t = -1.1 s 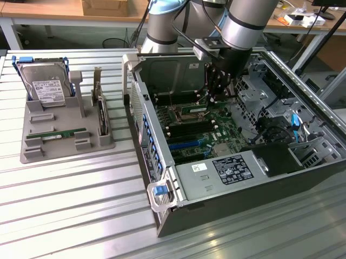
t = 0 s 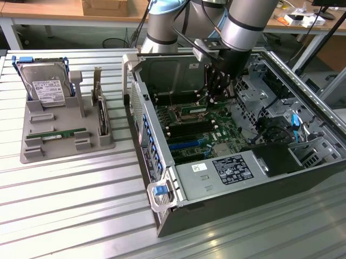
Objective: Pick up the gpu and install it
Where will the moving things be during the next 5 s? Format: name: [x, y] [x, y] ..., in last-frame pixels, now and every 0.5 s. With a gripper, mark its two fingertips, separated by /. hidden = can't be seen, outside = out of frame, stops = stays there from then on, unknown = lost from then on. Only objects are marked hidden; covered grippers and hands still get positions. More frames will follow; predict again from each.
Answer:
green RAM stick: [204, 109] [204, 109] [203, 109] [203, 110] [203, 110] [203, 110] [203, 111] [203, 111] [203, 113] [203, 114] [203, 116]
gripper: [208, 105]/[208, 105] [208, 105]/[208, 106] [207, 106]/[208, 106] [207, 106]/[208, 106] [207, 106]/[208, 107] [207, 106]/[207, 107] [207, 107]/[207, 107] [207, 108]/[207, 108] [207, 109]/[207, 109] [207, 111]/[207, 111] [208, 113]/[208, 114]

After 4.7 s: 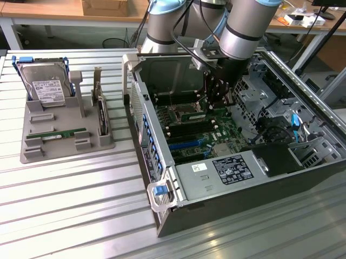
green RAM stick: [203, 115] [203, 117] [202, 119] [200, 121] [198, 122] [197, 123] [196, 124] stops
gripper: [207, 112]/[208, 112] [208, 114]/[208, 115] [207, 116]/[207, 116] [204, 117]/[204, 118] [201, 118]/[202, 119] [201, 119]/[201, 120] [200, 121]/[201, 121] stops

